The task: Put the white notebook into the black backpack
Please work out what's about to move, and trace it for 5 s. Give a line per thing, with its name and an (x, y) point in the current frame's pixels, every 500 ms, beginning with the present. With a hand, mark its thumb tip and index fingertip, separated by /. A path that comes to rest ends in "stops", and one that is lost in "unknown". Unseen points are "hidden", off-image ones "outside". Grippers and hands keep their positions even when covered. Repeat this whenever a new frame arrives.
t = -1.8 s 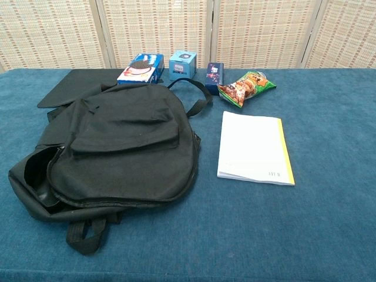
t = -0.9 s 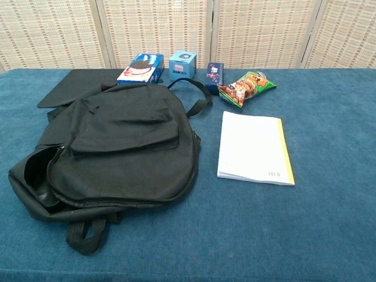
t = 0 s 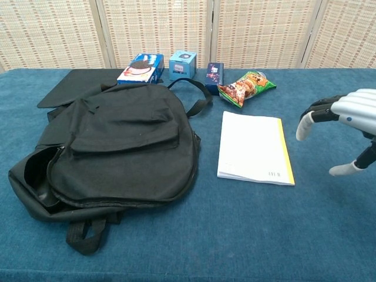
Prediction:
white notebook: (254, 148) (254, 148) (254, 148) (254, 148) (249, 145) (238, 136) (234, 128) (233, 125) (238, 121) (256, 104) (288, 57)
right robot hand: (331, 172)/(300, 139) (307, 182)/(280, 152) (302, 181)/(275, 152) (298, 181)/(270, 153) (287, 174)/(262, 151) (267, 158)/(250, 142) (253, 144)/(240, 130) (247, 137)/(243, 125) (257, 127)/(259, 119) (278, 100)/(283, 92) (314, 48)/(320, 38)

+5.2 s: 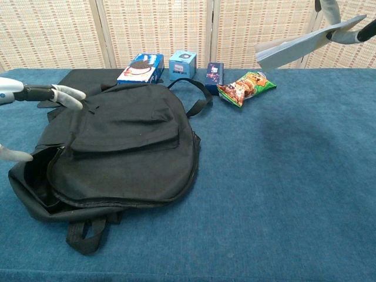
white notebook: (301, 46) (308, 45) (308, 50) (310, 51) (310, 47) (303, 28) (250, 9) (169, 38) (108, 110) (95, 151) (100, 158)
black backpack: (110, 155) (110, 155) (110, 155) (110, 155) (110, 154) (110, 152) (109, 142) (109, 135) (109, 133) (108, 132) (107, 131)
left robot hand: (31, 158)/(81, 107) (48, 190)/(99, 142) (62, 194)/(109, 153) (74, 187)/(110, 150) (86, 165)/(99, 150) (87, 132)/(92, 125) (84, 90)/(85, 79) (83, 77)/(83, 66) (81, 74)/(81, 64) (79, 74)/(78, 64) (75, 74)/(74, 63)
right robot hand: (328, 36)/(336, 24) (335, 35)/(344, 23) (334, 41)/(342, 29) (336, 42)/(344, 30) (337, 37)/(346, 25) (338, 17)/(347, 7) (332, 0)/(338, 0) outside (160, 97)/(163, 80) (135, 137)/(139, 126) (133, 147)/(137, 138)

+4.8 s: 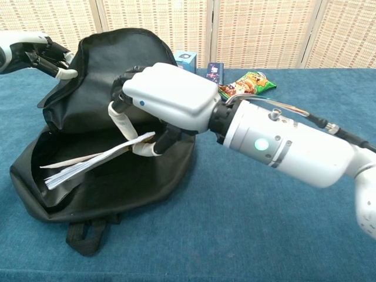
white notebook: (96, 160) (107, 154) (114, 149) (108, 151) (107, 153) (109, 154) (115, 156) (116, 157) hidden hidden hidden
black backpack: (107, 131) (107, 130) (106, 129) (106, 130) (106, 129) (106, 129) (106, 130) (108, 139) (109, 149) (110, 156) (110, 156)
left robot hand: (76, 73)/(75, 63) (72, 74)/(71, 63) (69, 74)/(69, 63) (70, 74)/(69, 63) (68, 74)/(67, 63) (65, 75)/(64, 64) (62, 82)/(61, 71) (59, 99)/(63, 90) (43, 101)/(53, 88) (32, 100)/(45, 83) outside
right robot hand: (130, 148)/(135, 139) (138, 145)/(141, 136) (142, 143)/(144, 134) (136, 149)/(127, 132) (135, 154)/(101, 109) (143, 157)/(97, 99) (186, 143)/(136, 82) (261, 110)/(214, 34) (320, 96)/(281, 19) (352, 91)/(318, 16) outside

